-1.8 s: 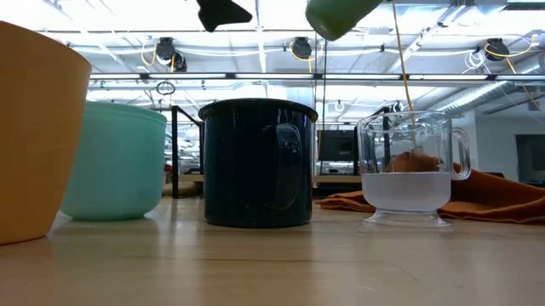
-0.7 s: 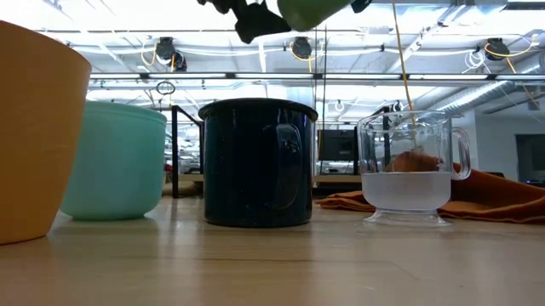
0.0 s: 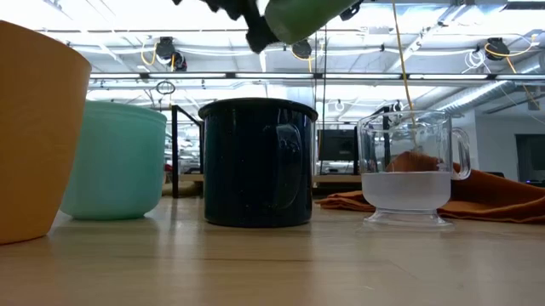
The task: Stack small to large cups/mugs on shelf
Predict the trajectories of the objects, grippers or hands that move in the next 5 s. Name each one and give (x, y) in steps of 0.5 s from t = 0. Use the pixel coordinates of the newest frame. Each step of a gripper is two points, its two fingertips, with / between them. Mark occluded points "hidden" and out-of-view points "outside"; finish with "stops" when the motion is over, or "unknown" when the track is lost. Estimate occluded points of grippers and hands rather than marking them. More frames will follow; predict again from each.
light green cup: (308, 3) (306, 1) (306, 0) (307, 0) (310, 4) (311, 6) (304, 2) (300, 20) (293, 61) (285, 83) (282, 92)
robot's left gripper: (302, 37)/outside (315, 39)/outside (315, 35)/outside (316, 35)/outside (315, 39)/(307, 3) (321, 38)/(330, 18) (299, 16)/(322, 6) (290, 45)/(319, 43) (279, 85)/(307, 83) (272, 106)/(299, 106) (268, 113)/(295, 114)

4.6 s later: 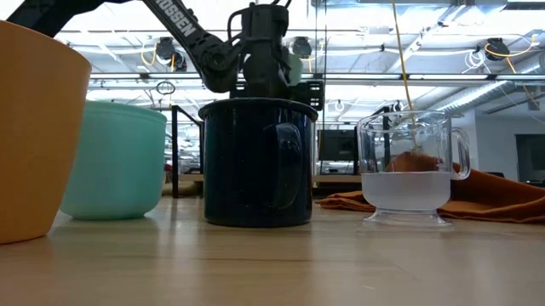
light green cup: (284, 86) (282, 94) (280, 102) (278, 110) (274, 122) (275, 122) (281, 116) hidden hidden hidden hidden
robot's left gripper: (273, 106)/(299, 107) (266, 116)/(293, 118) (265, 127)/(291, 129) (264, 129)/(290, 132) (261, 139)/(286, 141) (264, 138)/(290, 140) (262, 141)/(288, 145) (260, 151)/(287, 155) (258, 155)/(284, 158) (257, 164)/(283, 166) (259, 163)/(285, 166)

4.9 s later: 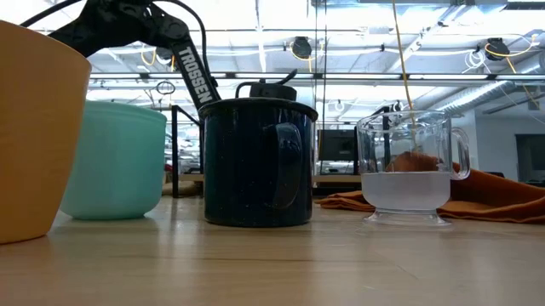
robot's left gripper: (258, 162)/(284, 166) (261, 164)/(288, 166) (261, 165)/(292, 167) (264, 164)/(294, 167) (263, 153)/(293, 157) (271, 160)/(300, 162) (271, 159)/(300, 162) (268, 160)/(303, 161) (267, 144)/(302, 147) (266, 120)/(301, 123) (267, 133)/(301, 135)

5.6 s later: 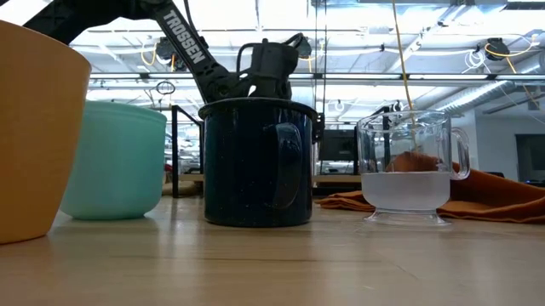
robot's left gripper: (271, 135)/(305, 136) (271, 136)/(306, 136) (279, 139)/(313, 136) (272, 133)/(306, 132) (262, 136)/(295, 138) (258, 136)/(290, 139) (259, 136)/(291, 139) (262, 136)/(295, 138) (260, 135)/(293, 138) stops

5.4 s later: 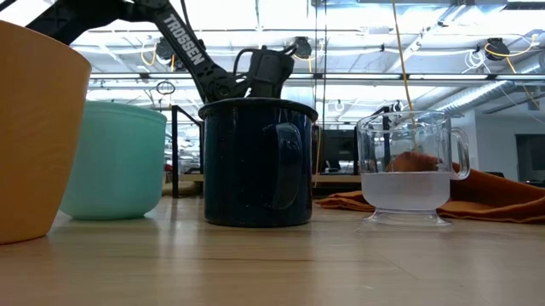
robot's left gripper: (259, 135)/(286, 138) (256, 135)/(283, 138) (257, 135)/(289, 136) (251, 129)/(284, 128) (248, 129)/(281, 129) (253, 130)/(286, 131) (256, 130)/(288, 132) (255, 131)/(287, 131) (252, 138)/(284, 137) stops

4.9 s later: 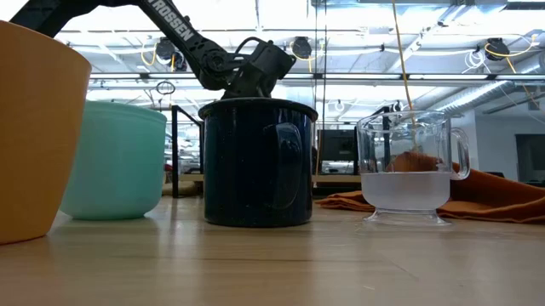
robot's left gripper: (253, 142)/(285, 141) (253, 144)/(285, 141) (252, 149)/(284, 145) (252, 135)/(284, 131) (250, 139)/(282, 135) (249, 140)/(278, 137) (251, 140)/(278, 138) (248, 140)/(275, 139) (245, 141)/(276, 140) (243, 135)/(275, 131) (245, 133)/(277, 130)

